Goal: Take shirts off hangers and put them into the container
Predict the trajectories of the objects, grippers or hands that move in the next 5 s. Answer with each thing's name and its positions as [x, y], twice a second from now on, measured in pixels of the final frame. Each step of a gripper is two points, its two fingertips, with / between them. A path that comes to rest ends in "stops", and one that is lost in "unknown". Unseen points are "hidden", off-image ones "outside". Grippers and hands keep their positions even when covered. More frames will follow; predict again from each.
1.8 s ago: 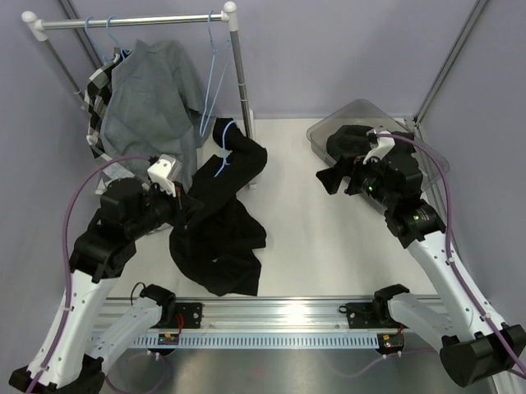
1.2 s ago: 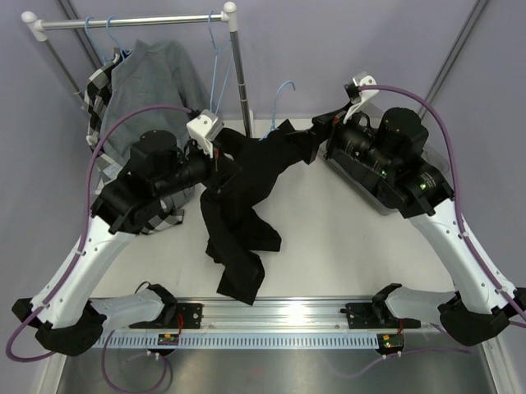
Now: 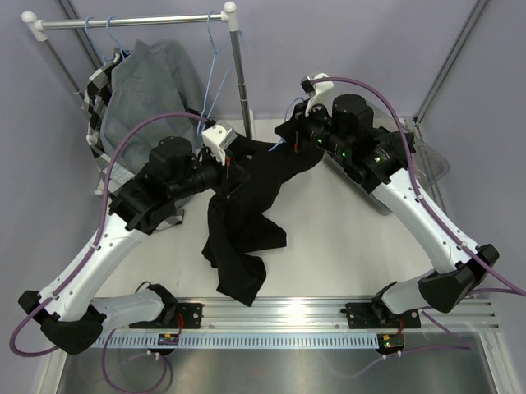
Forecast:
black shirt: [251, 205] [256, 205] [255, 207] [257, 206] [258, 204] [262, 208] [278, 212] [287, 214] [282, 221] [278, 223] [278, 223]
blue wire hanger: [279, 152] [286, 156] [287, 158] [290, 159] [297, 159] [305, 161] [300, 165] [295, 168] [287, 187] [275, 193] [269, 190]
robot's left gripper: [250, 174]/[250, 174] [247, 156]/[264, 169] [264, 156]/[272, 162] [266, 160]/[272, 164] [264, 164]/[264, 164] [228, 176]/[228, 176] [211, 195]/[211, 195] [222, 207]/[239, 217] [208, 186]/[231, 201] [238, 198]/[251, 208] [249, 207]/[249, 207]
robot's right gripper: [278, 129]/[278, 129] [283, 137]/[283, 137] [285, 141]/[285, 141] [287, 140]/[287, 140] [293, 140]/[293, 140] [306, 140]/[306, 140] [317, 140]/[317, 140] [313, 138]/[313, 138] [296, 160]/[296, 160] [285, 163]/[285, 163] [283, 160]/[283, 160]

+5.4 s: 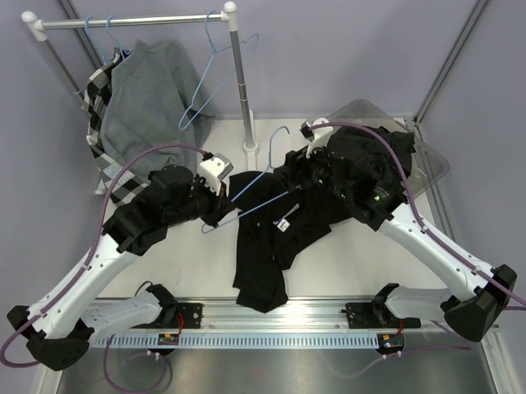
blue wire hanger: [256, 188] [228, 193] [203, 160] [197, 111] [198, 85] [183, 76] [195, 74] [208, 73] stops
blue wire hanger: [217, 73] [217, 73] [217, 73] [216, 73] [213, 74] [193, 76] stops
robot's left gripper: [235, 206]/[235, 206] [204, 218]/[204, 218] [185, 198]/[185, 198] [180, 137]/[180, 137] [191, 112]/[191, 112] [176, 107]/[176, 107] [190, 105]/[190, 105] [205, 98]/[205, 98] [190, 108]/[215, 108] [146, 134]/[183, 132] [146, 170]/[181, 167]
robot's right gripper: [275, 171]/[293, 159] [287, 179]/[310, 170] [289, 193]/[310, 188] [295, 199]/[320, 192] [296, 202]/[321, 196] [297, 203]/[321, 197] [296, 203]/[321, 197] [298, 205]/[322, 199] [299, 206]/[325, 199] [286, 212]/[313, 210] [282, 215]/[298, 215]

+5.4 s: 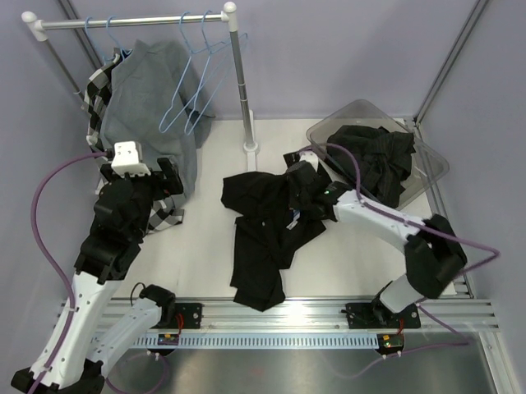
black shirt: [273, 222] [323, 115] [391, 100] [379, 159] [378, 165] [378, 170] [378, 171] [380, 169] [381, 166] [380, 166] [380, 160]
robot's right gripper: [294, 200]/[294, 200] [370, 48]/[370, 48] outside [391, 101]/[391, 101] [359, 140]/[359, 140] [356, 152]/[358, 154] [366, 134]/[378, 145] [369, 155]/[388, 167] [359, 196]/[375, 209] [355, 193]/[367, 203] [357, 184]/[358, 185]

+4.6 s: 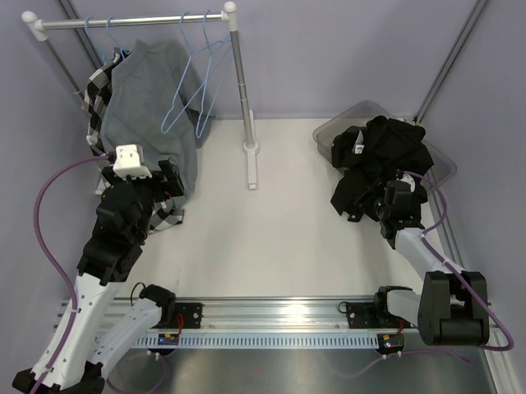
robot's right gripper: [354, 196]/[363, 204] [360, 172]/[360, 172] [375, 127]/[375, 127] [376, 154]/[376, 154] [377, 136]/[387, 144] [336, 130]/[351, 132] [332, 148]/[343, 151] [352, 151]/[362, 157] [355, 143]/[368, 149] [345, 198]/[357, 207] [344, 190]/[354, 198]

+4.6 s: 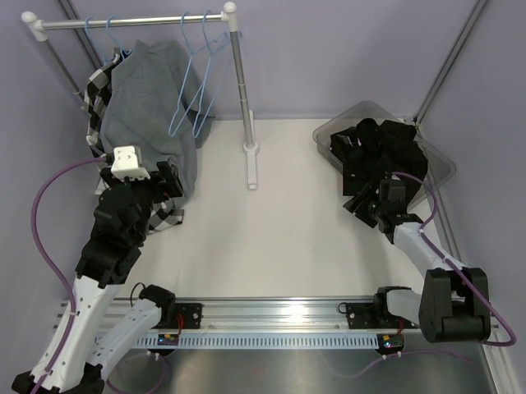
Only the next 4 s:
robot's left gripper: [141, 170]/[175, 166] [140, 170]/[175, 166] [140, 170]/[175, 166] [141, 170]/[175, 166] [140, 170]/[175, 166] [140, 170]/[175, 166] [141, 170]/[175, 166] [115, 173]/[153, 168] [92, 206]/[131, 200]
robot's right gripper: [345, 204]/[357, 213] [344, 189]/[353, 197] [347, 187]/[350, 189] [352, 180]/[352, 180] [372, 157]/[372, 157] [366, 167]/[370, 173] [389, 132]/[406, 148] [433, 140]/[466, 154] [430, 178]/[469, 183]

